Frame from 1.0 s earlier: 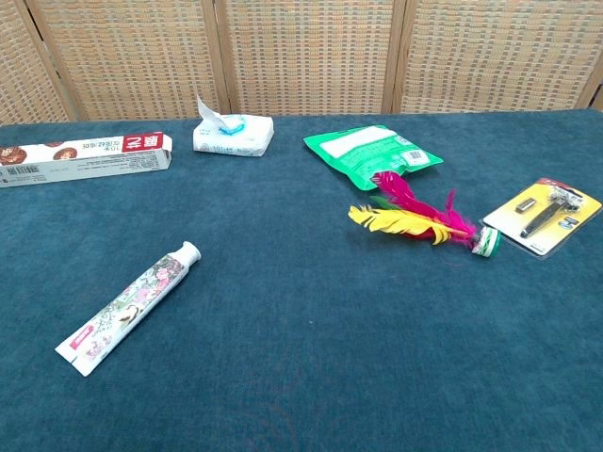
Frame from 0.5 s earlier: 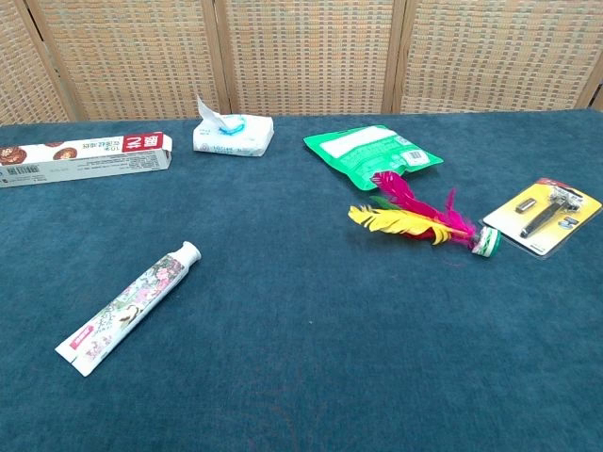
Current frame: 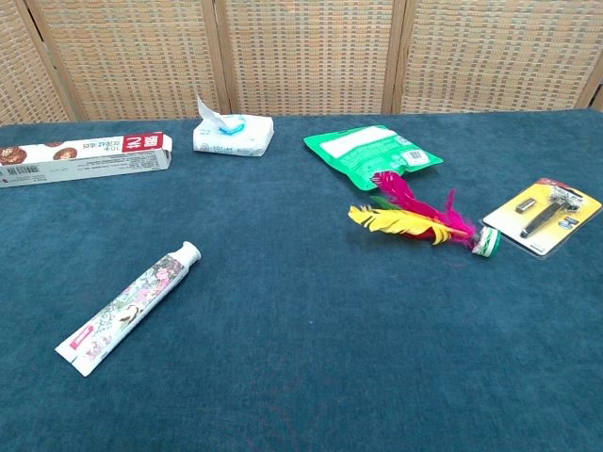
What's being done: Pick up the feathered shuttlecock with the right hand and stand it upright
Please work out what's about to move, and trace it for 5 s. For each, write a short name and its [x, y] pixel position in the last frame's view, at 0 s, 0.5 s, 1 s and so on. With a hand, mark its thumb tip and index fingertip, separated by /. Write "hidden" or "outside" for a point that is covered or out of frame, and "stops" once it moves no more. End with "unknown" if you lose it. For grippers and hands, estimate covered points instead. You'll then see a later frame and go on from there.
right robot hand: outside outside [476, 191]/[459, 153] [400, 195]/[392, 170] [386, 195]/[381, 173] [388, 194]/[383, 175] [390, 192]/[388, 173] [392, 202]/[392, 180] [394, 203]/[395, 187] [394, 205]/[398, 189] [395, 199]/[400, 185]

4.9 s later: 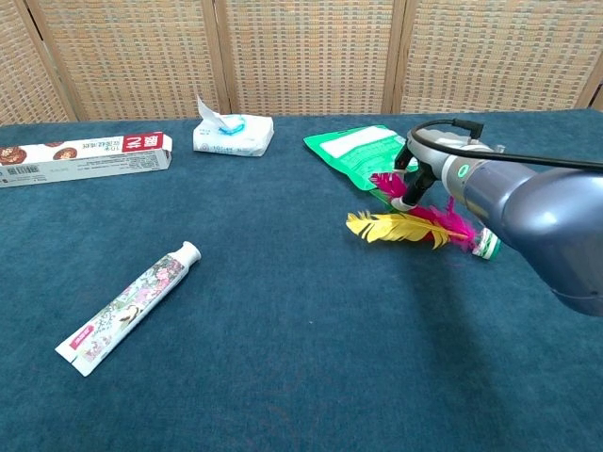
colorful feathered shuttlecock: [425, 220] [431, 218] [432, 214] [429, 166] [468, 151] [489, 140] [486, 154] [487, 167] [502, 175] [525, 181] [544, 188]
right robot hand: [394, 202]/[399, 186] [401, 191]/[405, 181] [403, 189]/[407, 178] [425, 137]/[432, 122] [474, 121]/[484, 109] [504, 110]/[515, 101] [502, 127]/[513, 119] [503, 140]/[515, 133] [518, 147]/[531, 140] [537, 153]/[557, 135] [579, 143]/[594, 112]

